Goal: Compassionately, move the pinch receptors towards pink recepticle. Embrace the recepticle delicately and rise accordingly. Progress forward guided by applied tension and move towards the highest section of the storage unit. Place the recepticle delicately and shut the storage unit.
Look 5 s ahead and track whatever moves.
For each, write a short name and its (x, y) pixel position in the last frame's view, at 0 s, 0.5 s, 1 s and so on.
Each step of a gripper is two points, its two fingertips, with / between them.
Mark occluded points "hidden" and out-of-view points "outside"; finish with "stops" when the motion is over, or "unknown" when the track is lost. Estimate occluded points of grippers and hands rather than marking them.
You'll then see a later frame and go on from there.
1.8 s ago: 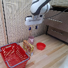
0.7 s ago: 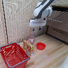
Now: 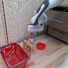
pink mug: (31, 40) (31, 40) (31, 40) (32, 40) (32, 40) (33, 35) (34, 28) (37, 20) (38, 11) (41, 3) (46, 0)
gripper: (38, 34)/(32, 34) (38, 38)/(32, 38) (38, 40)/(32, 40) (37, 40)/(33, 40) (35, 40)/(35, 40) (36, 35)/(36, 35) (38, 29)/(37, 29) (40, 20)/(40, 20) (42, 11)/(42, 11) (45, 1)/(45, 1) outside

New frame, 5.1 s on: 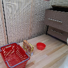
pink mug: (47, 0) (54, 0) (58, 0) (60, 3) (59, 8) hidden hidden hidden hidden hidden hidden
gripper: outside outside outside (66, 0)/(66, 1) (63, 7)/(63, 7) (64, 6)/(61, 6) (64, 2)/(57, 3) outside/(53, 1) outside/(52, 1) outside/(53, 1) (60, 0)/(52, 5)

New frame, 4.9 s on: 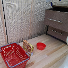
brown fabric drawer: (57, 20) (57, 20) (57, 20) (57, 20) (57, 20) (57, 20) (57, 20) (57, 20) (57, 19) (58, 19) (59, 18)
gripper: outside/(53, 4) (57, 4)/(50, 9) (57, 6)/(50, 12) (55, 11)/(49, 16) (54, 14)/(49, 20) (55, 15)/(51, 21) (57, 17)/(54, 23) (57, 18)/(55, 23) (57, 19)/(56, 20) (58, 18)/(58, 19) (62, 17)/(61, 18)

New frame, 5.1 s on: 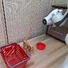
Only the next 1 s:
gripper: (62, 17)/(62, 18) (64, 16)/(64, 17) (63, 16)/(62, 19)

